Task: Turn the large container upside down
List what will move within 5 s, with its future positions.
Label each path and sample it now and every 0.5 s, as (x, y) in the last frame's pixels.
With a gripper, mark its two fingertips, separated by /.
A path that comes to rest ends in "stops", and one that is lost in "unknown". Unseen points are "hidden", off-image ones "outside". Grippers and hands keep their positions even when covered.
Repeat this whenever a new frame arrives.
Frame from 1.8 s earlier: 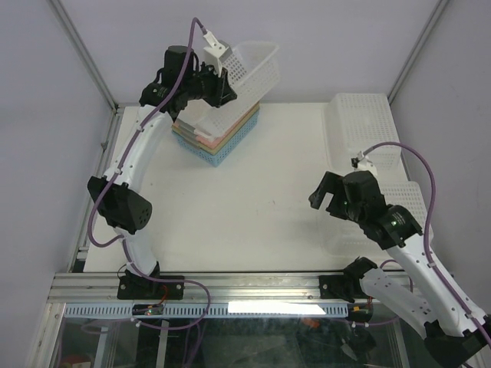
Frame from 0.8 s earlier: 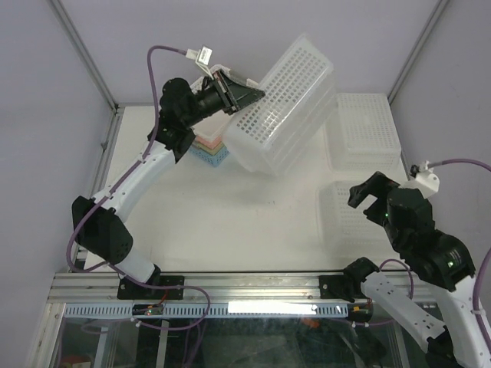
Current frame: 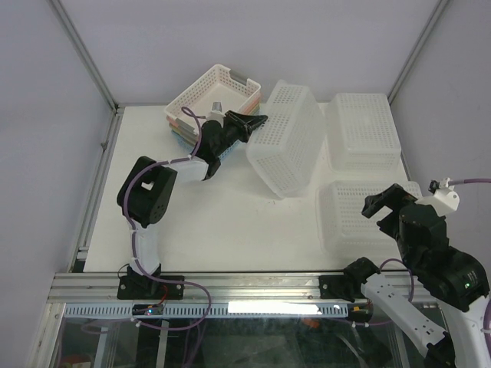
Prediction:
large translucent white basket: (285, 140) (284, 143) (287, 149) (282, 156) (282, 156) (289, 138) (290, 135) (292, 135) (299, 132) (303, 130) (303, 130)
large translucent white basket: (363, 132) (363, 132) (363, 132) (364, 132) (364, 132) (367, 131) (368, 131) (368, 131) (374, 131) stops
robot's left gripper: (265, 118)/(265, 116) (258, 131)/(264, 118) (253, 143)/(274, 135) (250, 133)/(277, 135) (240, 161)/(264, 172) (269, 164)/(291, 175) (264, 137)/(287, 145) (257, 136)/(278, 138) (279, 142)/(298, 143) (272, 133)/(293, 137) (219, 85)/(246, 92)
robot's right gripper: (369, 197)/(397, 214) (367, 198)/(394, 215) (357, 196)/(384, 212) (352, 194)/(379, 210) (335, 192)/(362, 206) (335, 193)/(362, 206) (337, 195)/(363, 209) (336, 196)/(362, 209) (341, 198)/(367, 212) (344, 199)/(370, 213) (335, 196)/(360, 209)

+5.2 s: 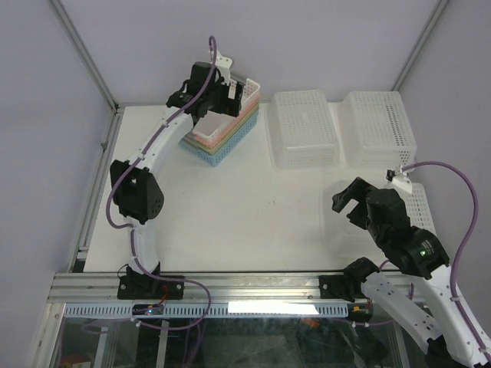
white basket with grey handles: (213, 105) (213, 105) (207, 94) (231, 114) (273, 156) (285, 183) (282, 203) (283, 206) (283, 207) (281, 207) (278, 207)
robot's left gripper: (216, 101)/(241, 108) (224, 120)/(237, 124) (227, 117)/(228, 117) (217, 75)/(218, 75) (268, 167)/(269, 166) (278, 180)/(278, 179) (277, 193)/(277, 192) (269, 214)/(268, 197) (269, 201)/(276, 190) (257, 217)/(274, 209) (254, 214)/(274, 211)
robot's right gripper: (335, 196)/(361, 210) (338, 198)/(364, 211) (338, 198)/(363, 211) (335, 196)/(361, 210) (373, 182)/(400, 200) (376, 184)/(403, 202) (372, 186)/(399, 203) (369, 187)/(397, 204) (365, 187)/(393, 204) (363, 187)/(391, 203) (361, 187)/(388, 203)

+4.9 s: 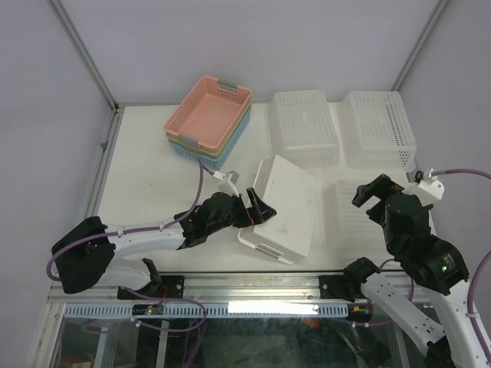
white basket with grey handles: (280, 209) (273, 202) (267, 206) (268, 207) (269, 208) (255, 212) (244, 210) (254, 211) (282, 215) (295, 215) (298, 215)
robot's left gripper: (255, 215)/(275, 211) (247, 206)/(269, 206) (244, 206)/(266, 208) (253, 208)/(272, 209) (243, 201)/(261, 199) (218, 202)/(241, 199) (204, 197)/(230, 192) (219, 199)/(242, 196) (252, 210)/(272, 205) (263, 213)/(282, 208) (261, 207)/(281, 204)
robot's right gripper: (361, 187)/(389, 203) (349, 185)/(377, 197) (301, 198)/(327, 201) (301, 211)/(317, 215) (299, 214)/(315, 219) (299, 215)/(315, 219) (301, 212)/(320, 217) (311, 201)/(337, 208) (322, 195)/(350, 203) stops

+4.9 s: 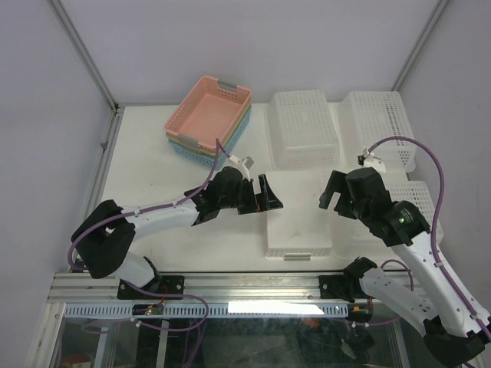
pink basket: (209, 115) (209, 115) (209, 115) (209, 115) (209, 115) (209, 115) (209, 103) (218, 105) (233, 145) (247, 170) (248, 160)
robot's left gripper: (262, 208)/(282, 205) (258, 208)/(278, 206) (268, 214)/(286, 214) (238, 149)/(263, 153) (218, 109)/(243, 113) (231, 125)/(234, 126) (223, 107)/(224, 107) (215, 89)/(216, 89) (229, 159)/(230, 159) (236, 167)/(236, 167) (239, 153)/(239, 153)
robot's right gripper: (323, 197)/(351, 205) (333, 192)/(363, 200) (332, 193)/(362, 200) (343, 190)/(372, 200) (337, 190)/(365, 200) (337, 190)/(365, 200) (335, 189)/(362, 200) (334, 187)/(361, 197) stops

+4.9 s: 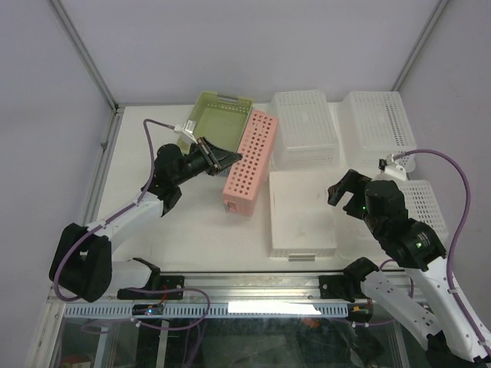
pink basket: (251, 163) (228, 148) (203, 134) (207, 138) (234, 137) (232, 136) (227, 136) (223, 145) (217, 148) stops
green basket: (216, 128) (199, 123) (173, 119) (163, 117) (159, 117) (156, 116) stops
blue basket: (216, 138) (200, 132) (175, 128) (166, 126) (162, 126) (159, 126) stops
robot's left gripper: (240, 154)/(240, 154) (219, 136)/(219, 136) (186, 122)/(187, 121) (199, 123)/(199, 123) (221, 120)/(221, 120) (219, 127)/(218, 117) (199, 132)/(210, 116) (189, 134)/(207, 121) (191, 135)/(215, 130) (178, 157)/(203, 150) (182, 170)/(204, 160)
robot's right gripper: (331, 188)/(358, 198) (323, 187)/(350, 196) (314, 188)/(338, 198) (309, 185)/(333, 194) (314, 190)/(339, 200) (321, 196)/(346, 206) stops

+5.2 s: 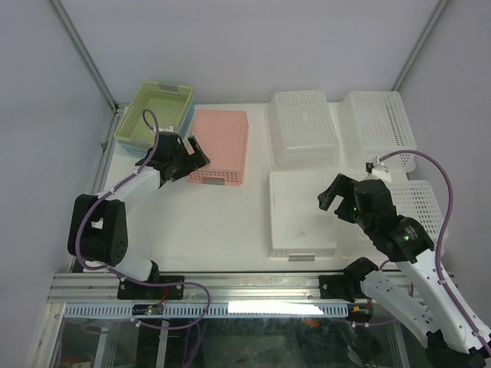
pink basket: (219, 147) (226, 138) (228, 135) (235, 133) (241, 131) stops
green basket: (154, 116) (154, 116) (154, 116) (154, 116) (154, 116) (154, 116) (154, 116) (154, 116) (152, 116) (145, 115) (127, 80)
robot's left gripper: (188, 172)/(209, 161) (211, 155)/(231, 146) (192, 150)/(213, 141) (200, 150)/(221, 142) (207, 139)/(228, 132) (166, 118)/(191, 114) (170, 126)/(181, 125) (174, 125)/(180, 124) (179, 124)/(180, 124) (168, 114)/(169, 114) (155, 83)/(156, 83)

